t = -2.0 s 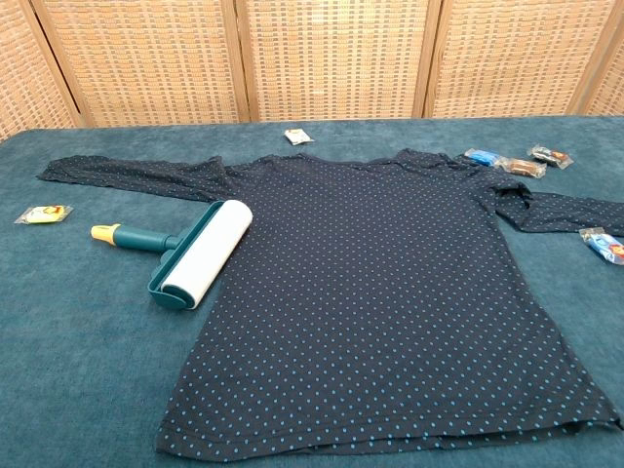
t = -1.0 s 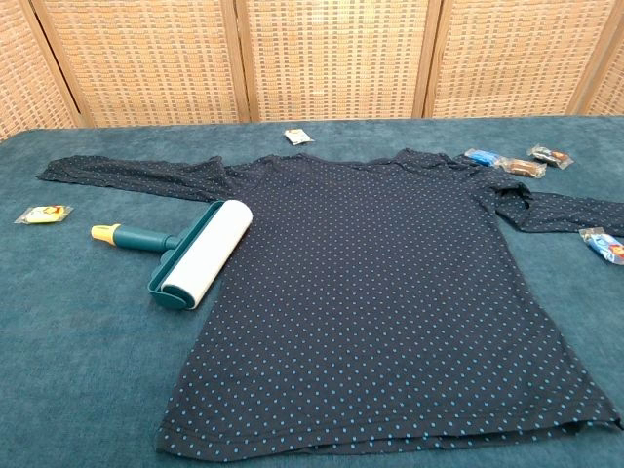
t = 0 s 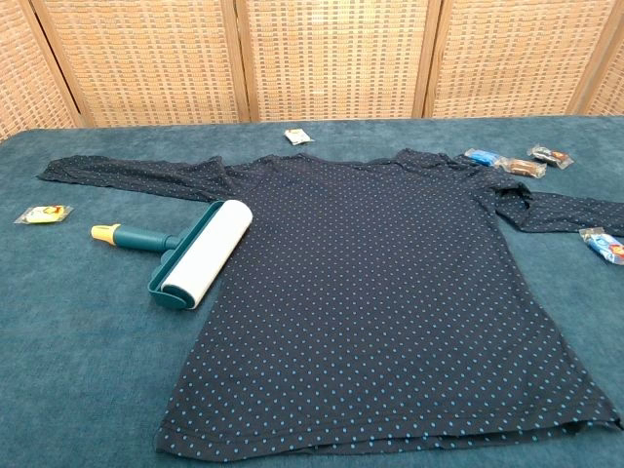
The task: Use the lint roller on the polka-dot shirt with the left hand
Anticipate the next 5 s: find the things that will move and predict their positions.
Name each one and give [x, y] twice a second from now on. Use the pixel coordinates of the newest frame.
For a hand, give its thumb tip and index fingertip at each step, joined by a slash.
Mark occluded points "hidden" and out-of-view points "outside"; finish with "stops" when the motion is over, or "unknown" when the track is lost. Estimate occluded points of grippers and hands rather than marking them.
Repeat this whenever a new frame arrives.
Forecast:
teal lint roller: [187, 251] [187, 251] [187, 251] [187, 251] [187, 251] [187, 251] [187, 251] [187, 251] [187, 252] [185, 245] [172, 214]
left robot hand: outside [2, 145]/[67, 109] [50, 152]/[112, 133] [88, 203]/[128, 148] [97, 215]/[119, 193] [115, 234]/[133, 209] [130, 240]/[142, 216] [138, 248]/[148, 226] [143, 259]/[150, 236] [140, 252]/[147, 230] [122, 220]/[130, 197]

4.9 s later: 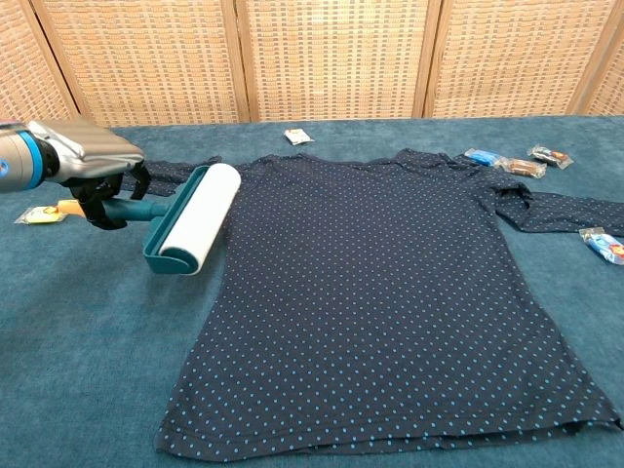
teal lint roller: [175, 216] [164, 203] [202, 208] [236, 216] [270, 227] [319, 236] [368, 246] [323, 245] [261, 245] [272, 247] [325, 252]
left robot hand: [126, 224]/[134, 201] [106, 202]/[116, 179] [149, 204]/[159, 181] [184, 209]/[195, 186] [218, 223]/[231, 197] [267, 232]/[282, 205] [318, 241]/[331, 214] [269, 240]/[283, 214] [202, 242]/[219, 215] [213, 247]/[230, 219] [268, 252]/[283, 224]

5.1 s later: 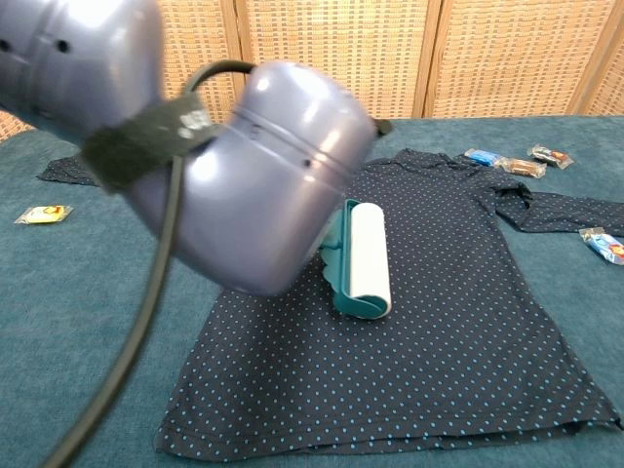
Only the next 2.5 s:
teal lint roller: [337, 253] [330, 255] [241, 236] [210, 201] [163, 232] [144, 244]
left robot hand: [281, 253]/[295, 225] [272, 254]/[287, 227] [184, 237]/[198, 208] [154, 204]/[166, 173] [96, 208]/[129, 157] [54, 194]/[88, 121]

